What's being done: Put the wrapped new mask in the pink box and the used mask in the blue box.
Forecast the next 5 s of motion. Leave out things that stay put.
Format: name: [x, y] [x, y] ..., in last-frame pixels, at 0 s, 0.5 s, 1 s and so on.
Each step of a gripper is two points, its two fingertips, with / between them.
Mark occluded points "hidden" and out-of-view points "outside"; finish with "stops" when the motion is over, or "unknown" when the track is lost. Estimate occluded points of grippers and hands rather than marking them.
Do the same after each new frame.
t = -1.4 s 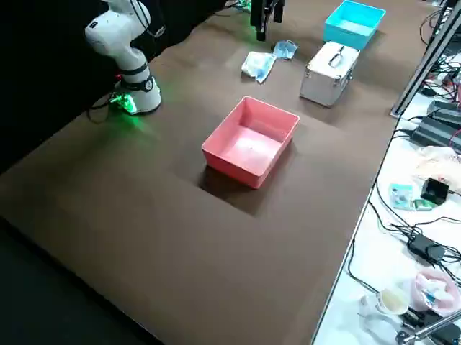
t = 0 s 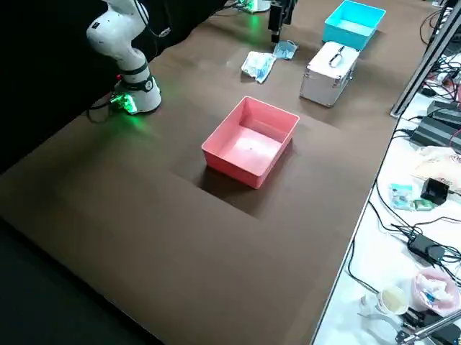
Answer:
plastic-wrapped new mask: [259, 67] [259, 67] [259, 67] [259, 67] [258, 67] [257, 68] [258, 63] [260, 59] [261, 55] [272, 71] [263, 98]
used blue face mask: [285, 50] [285, 50] [285, 50] [285, 50] [286, 50] [287, 50] [304, 35] [323, 19] [341, 3] [359, 0] [360, 10]
left gripper: [275, 42]/[287, 24] [276, 54]/[287, 36] [276, 67]/[287, 49] [265, 69]/[276, 53] [254, 71]/[265, 57] [251, 72]/[256, 65] [254, 66]/[258, 60] [257, 60]/[261, 55] [261, 53]/[264, 50] [268, 69]/[271, 66] [259, 100]/[263, 95]
right gripper: outside outside [303, 33]/[290, 27] [297, 43]/[285, 36] [291, 51]/[282, 45] [290, 50]/[287, 47] outside outside outside outside outside

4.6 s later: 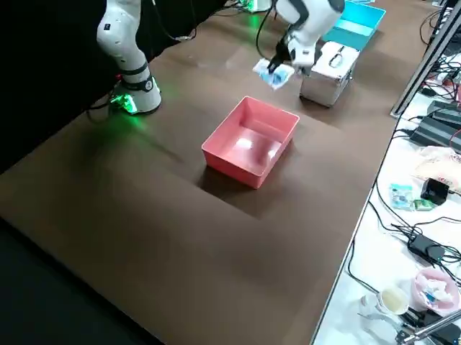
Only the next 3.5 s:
plastic-wrapped new mask: [274, 74] [261, 104] [248, 135] [248, 140] [249, 142] stops
used blue face mask: [362, 0] [359, 13] [356, 26] [355, 29] stops
left gripper: [269, 73]/[273, 69] [256, 107]/[261, 101] [243, 142]/[249, 134] [245, 124]/[254, 112] [250, 98]/[263, 82] [255, 71]/[271, 52] [254, 59]/[270, 40] [254, 49]/[269, 29]

